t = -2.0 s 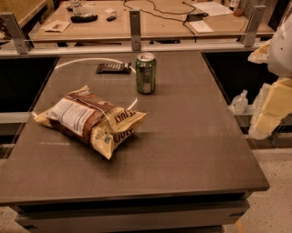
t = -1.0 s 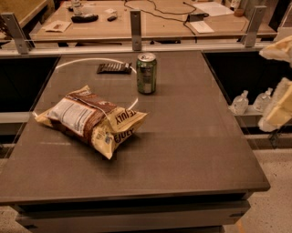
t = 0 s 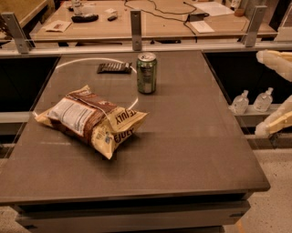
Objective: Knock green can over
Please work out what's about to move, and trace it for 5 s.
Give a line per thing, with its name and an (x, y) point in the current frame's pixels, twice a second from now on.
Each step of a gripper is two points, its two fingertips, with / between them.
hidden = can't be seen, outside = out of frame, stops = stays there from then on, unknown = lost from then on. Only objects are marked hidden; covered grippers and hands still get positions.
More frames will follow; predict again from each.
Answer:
green soda can: (146, 73) (146, 73) (146, 73) (146, 73) (146, 73) (146, 73) (146, 73) (146, 73) (146, 73) (149, 73) (156, 70)
robot gripper: (258, 56)/(257, 132) (243, 51)/(245, 123) (239, 51)/(243, 122) (216, 51)/(216, 108) (204, 53)/(198, 100) (193, 55)/(183, 96) (177, 56)/(167, 94) (167, 58)/(157, 93) (157, 61)/(147, 92) (153, 62)/(143, 89) (159, 59)/(150, 83)

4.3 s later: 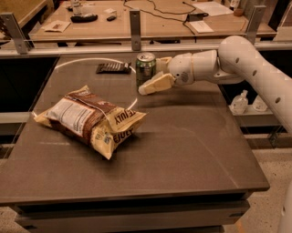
green soda can: (146, 73) (154, 71) (162, 69) (170, 66) (177, 62) (184, 61) (188, 68) (192, 78) (190, 86) (186, 94) (180, 98)
robot gripper: (151, 62)/(141, 91) (157, 60)/(148, 85) (164, 58)/(155, 79) (171, 54)/(163, 75) (175, 49)/(174, 75) (176, 48)/(186, 76) (176, 60)/(196, 81) (178, 71)/(204, 85) (176, 81)/(204, 90) (172, 88)/(199, 97) (166, 93)/(193, 104)

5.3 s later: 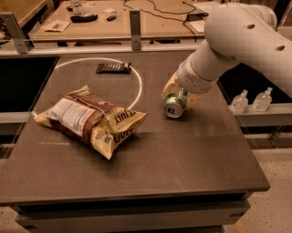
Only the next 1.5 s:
robot gripper: (163, 95)/(189, 107) (161, 90)/(192, 108) (159, 86)/(195, 108) (157, 82)/(197, 109)

